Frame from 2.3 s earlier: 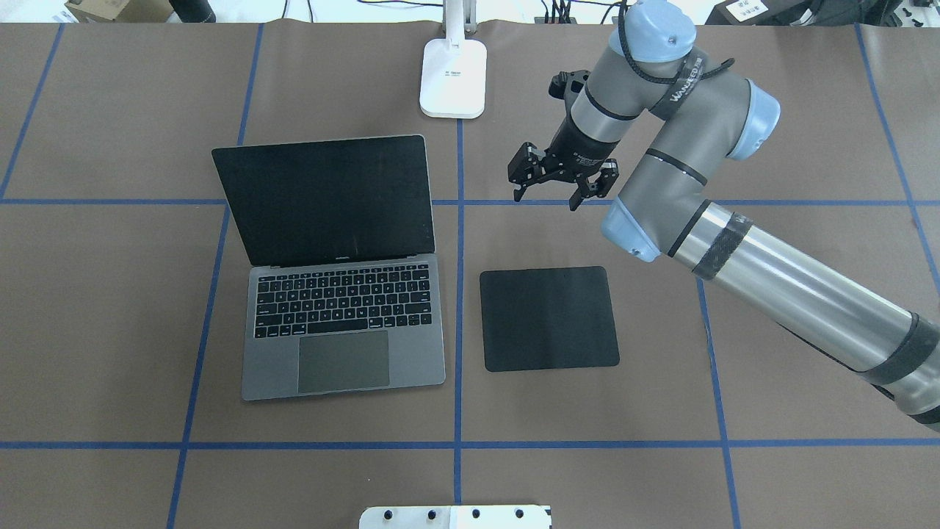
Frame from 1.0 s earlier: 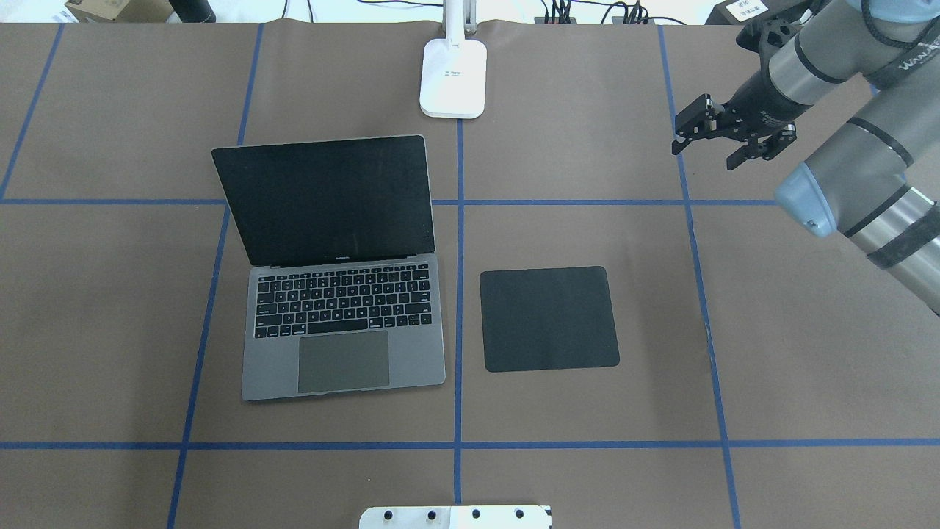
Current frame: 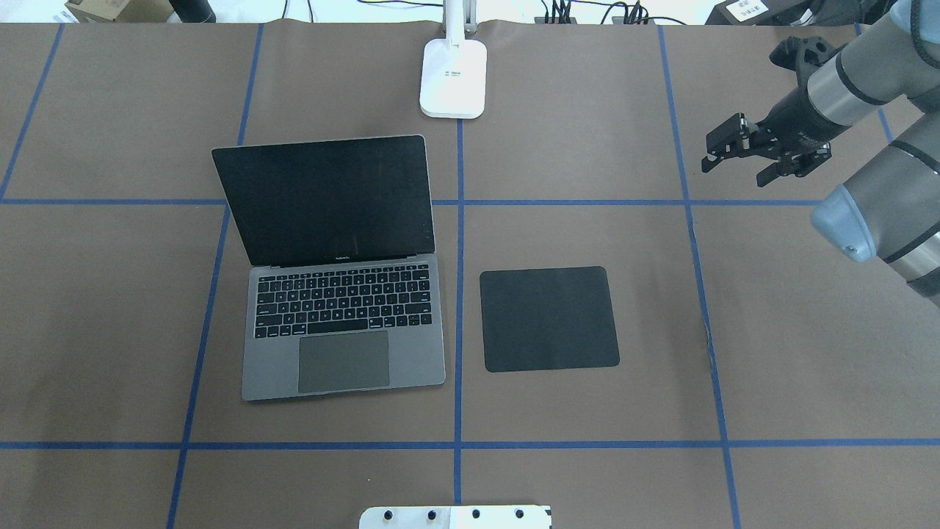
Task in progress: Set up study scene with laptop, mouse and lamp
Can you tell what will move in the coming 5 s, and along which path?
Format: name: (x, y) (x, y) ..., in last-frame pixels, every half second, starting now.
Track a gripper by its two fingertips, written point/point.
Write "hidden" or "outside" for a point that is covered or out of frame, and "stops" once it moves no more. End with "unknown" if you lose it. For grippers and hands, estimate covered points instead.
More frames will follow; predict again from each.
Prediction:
robot's right gripper: (706, 170)/(757, 183) (712, 181)/(764, 193) (709, 190)/(761, 201) (706, 195)/(757, 205) stops

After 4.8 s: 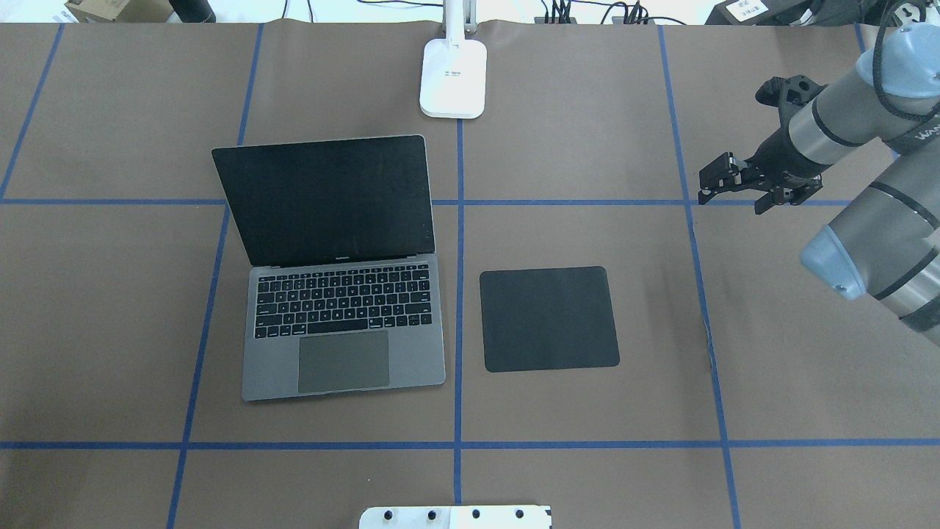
white computer mouse: hidden hidden hidden hidden hidden hidden hidden hidden (323, 497) (445, 426) (507, 363)
robot's left gripper: outside outside outside outside outside outside outside outside (321, 490)/(363, 475) (429, 424)/(469, 408) (492, 363)/(530, 348)
robot's right gripper: (701, 200)/(753, 209) (701, 200)/(753, 209) (700, 201)/(752, 210) (704, 204)/(756, 213) (703, 206)/(755, 214) (703, 207)/(755, 215) (703, 209)/(755, 217) (704, 212)/(756, 220) (710, 216)/(762, 225) (740, 216)/(793, 226) (800, 218)/(854, 227)

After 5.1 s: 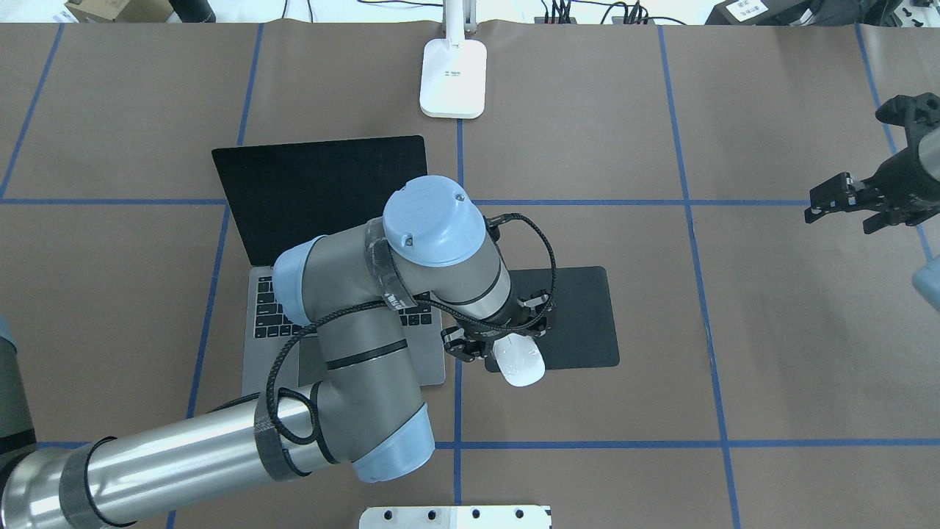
white computer mouse: (515, 354) (538, 325) (545, 313) (544, 308) (543, 307) (533, 309) stops
robot's left gripper: (496, 356)/(534, 341) (523, 327)/(560, 315) (521, 316)/(558, 310) (530, 307)/(567, 306) (521, 309)/(557, 308) (514, 312)/(549, 312) (508, 313)/(551, 313) (503, 309)/(555, 309) (445, 300)/(503, 298) (321, 294)/(382, 296) (175, 287)/(240, 295)
robot's right gripper: (807, 218)/(862, 228) (839, 220)/(895, 230) (840, 220)/(896, 230) (841, 219)/(897, 229) (841, 220)/(897, 230) (840, 220)/(896, 230) (840, 219)/(896, 229) (845, 219)/(901, 229) (887, 225)/outside outside outside

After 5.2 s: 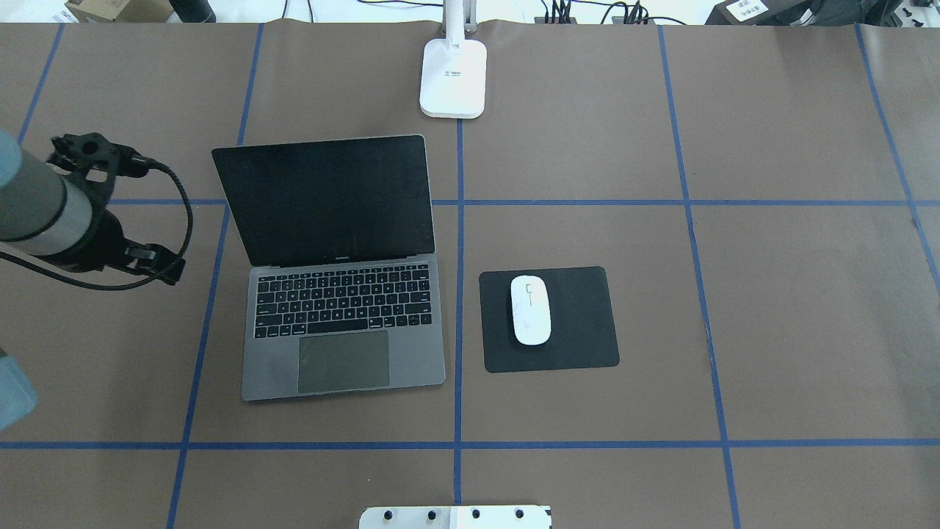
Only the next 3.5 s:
robot's left gripper: (105, 262)/(171, 276) outside outside outside outside stops

